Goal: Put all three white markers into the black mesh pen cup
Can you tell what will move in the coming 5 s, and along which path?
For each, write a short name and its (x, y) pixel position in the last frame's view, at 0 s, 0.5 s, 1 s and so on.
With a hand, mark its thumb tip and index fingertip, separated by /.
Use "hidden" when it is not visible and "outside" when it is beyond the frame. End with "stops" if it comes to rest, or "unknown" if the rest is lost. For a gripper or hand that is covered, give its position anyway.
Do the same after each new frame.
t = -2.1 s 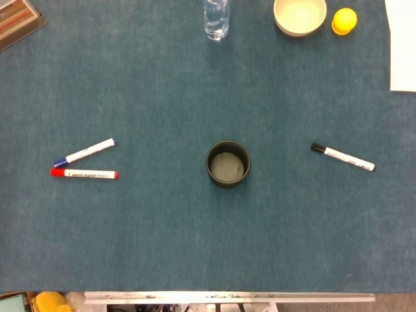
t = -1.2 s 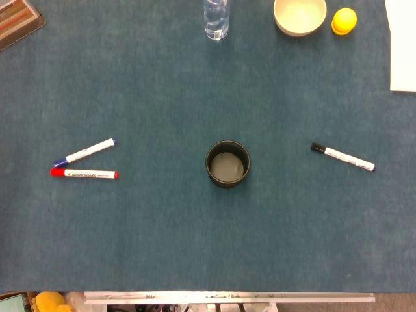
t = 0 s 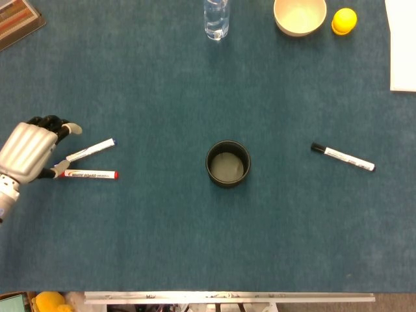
white marker with blue cap: (85, 153) (85, 153) (85, 153) (85, 153) (85, 153) (86, 154) (86, 153) (85, 151) (86, 147) (87, 146) (86, 142)
left robot hand: (68, 162)/(81, 132) (70, 164)/(84, 135) (83, 162)/(97, 134) (98, 157)/(105, 139) (102, 155)/(109, 137) (104, 154)/(109, 139) (106, 154)/(109, 142) (107, 154)/(109, 144) (108, 153)/(110, 144) (109, 153)/(110, 144) (108, 149)/(109, 140)

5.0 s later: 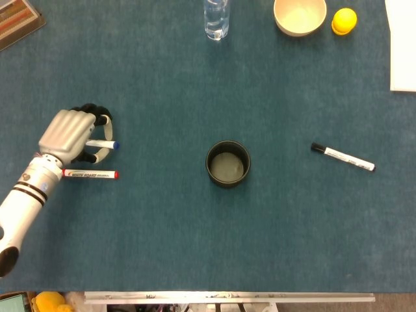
white marker with blue cap: (86, 142) (123, 148) (172, 159) (210, 160) (235, 159) (238, 158) (234, 162) stops
left robot hand: (108, 149)/(109, 140) (138, 154)/(139, 143) (185, 164)/(187, 153) (223, 165)/(226, 152) (249, 162)/(251, 150) (252, 160)/(259, 145) (231, 161)/(242, 145) (174, 159)/(181, 149) (121, 167)/(129, 157) (111, 175)/(120, 162) (104, 178)/(114, 163)

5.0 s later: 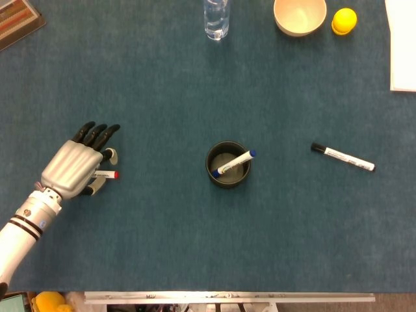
white marker with red cap: (84, 174) (84, 174) (84, 174) (85, 170) (88, 168) (93, 163) (110, 157) (150, 159) (183, 159) (209, 161) (230, 162)
left robot hand: (104, 178)/(114, 163) (101, 179)/(109, 168) (105, 179)/(111, 169) (106, 178)/(111, 170) (108, 177)/(113, 168) (107, 169)/(112, 161) (114, 158)/(118, 150) (143, 158)/(148, 147) (176, 158)/(182, 147) (203, 159)/(210, 148) (226, 160)/(233, 149)

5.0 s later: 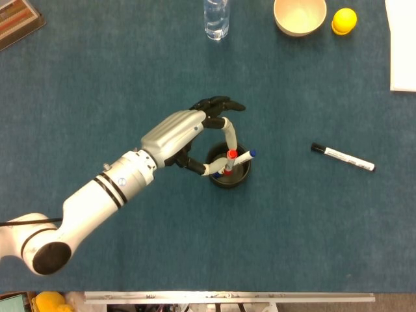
white marker with red cap: (230, 162) (220, 164) (221, 160) stops
left robot hand: (226, 160)/(233, 149) (215, 157)/(230, 138) (168, 143)/(185, 114) (82, 131)/(92, 99) (22, 142)/(24, 108) (16, 150)/(19, 117) (18, 154)/(21, 121) stops
right robot hand: outside outside outside outside (402, 148)/(399, 135) (388, 153)/(385, 139) (363, 154)/(359, 139) (342, 156)/(337, 142) (329, 163)/(327, 140) (320, 169)/(328, 139) (318, 176)/(322, 138)

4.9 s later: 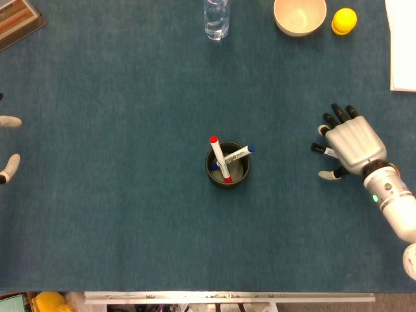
white marker with black cap: (343, 157) (343, 162) (343, 166) (343, 166) (343, 166) (343, 166) (343, 164) (341, 161) (331, 153) (294, 149) (248, 163)
left robot hand: (18, 155)/(21, 122) (15, 155)/(18, 123) (13, 156)/(16, 124) (13, 156)/(15, 124) (13, 156)/(16, 124) (13, 157)/(16, 125) (11, 156)/(15, 124) (11, 155)/(14, 123) stops
right robot hand: (319, 174)/(324, 135) (315, 187)/(318, 151) (324, 177)/(321, 156) (329, 167)/(324, 157) (331, 170)/(324, 159) (332, 170)/(325, 160) (331, 170)/(325, 161) (329, 168)/(324, 160) (321, 160)/(318, 152) (294, 155)/(291, 146) (253, 166)/(248, 157)

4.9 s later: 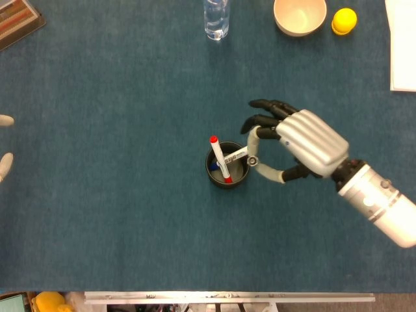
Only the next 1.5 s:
white marker with black cap: (252, 162) (235, 166) (224, 170) (222, 170)
left robot hand: (11, 154)/(13, 122) (6, 154)/(8, 122) (3, 153)/(5, 121) (2, 152)/(4, 120)
right robot hand: (257, 166)/(252, 156) (238, 169)/(234, 160) (231, 170)/(216, 146) (235, 168)/(207, 122)

